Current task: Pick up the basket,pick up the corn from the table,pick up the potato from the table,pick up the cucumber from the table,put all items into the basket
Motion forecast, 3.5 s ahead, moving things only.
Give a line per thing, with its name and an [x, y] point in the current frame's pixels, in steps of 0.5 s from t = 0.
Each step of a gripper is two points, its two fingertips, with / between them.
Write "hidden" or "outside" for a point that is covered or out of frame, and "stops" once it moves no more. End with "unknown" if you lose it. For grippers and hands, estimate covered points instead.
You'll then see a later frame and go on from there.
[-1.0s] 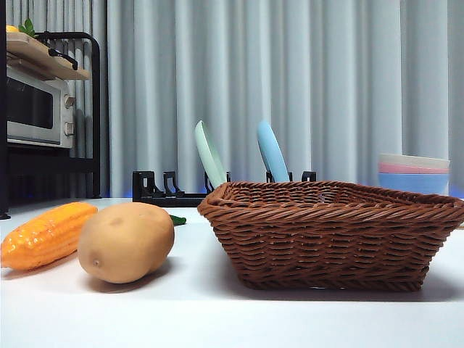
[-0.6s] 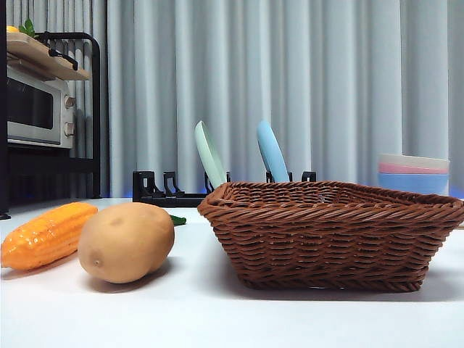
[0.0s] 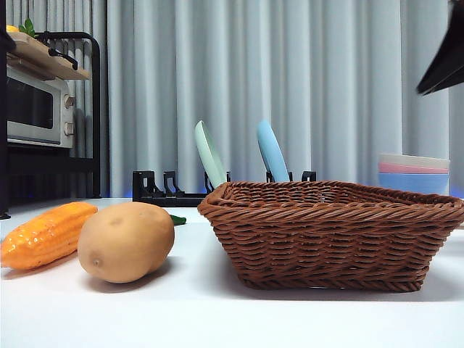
brown wicker basket: [330, 233] [330, 233] [330, 233] [332, 229] [345, 194] [351, 128] [349, 111] [349, 111]
green cucumber: [141, 220] [141, 220] [141, 220] [141, 220] [141, 220] [141, 220] [141, 220] [156, 213]
left gripper: [15, 47]/[0, 76] [47, 57]/[20, 86] [72, 62]/[33, 91] [78, 64]/[40, 93] [124, 92]/[86, 117] [177, 170]/[138, 182] [176, 224]/[125, 227] [163, 213]/[150, 218]
right gripper: [417, 93]/[463, 127] [386, 124]/[439, 158] [367, 168]/[421, 196] [364, 208]/[390, 215] [375, 168]/[385, 173] [379, 111]/[388, 116] [376, 93]/[385, 98] [376, 93]/[385, 98]

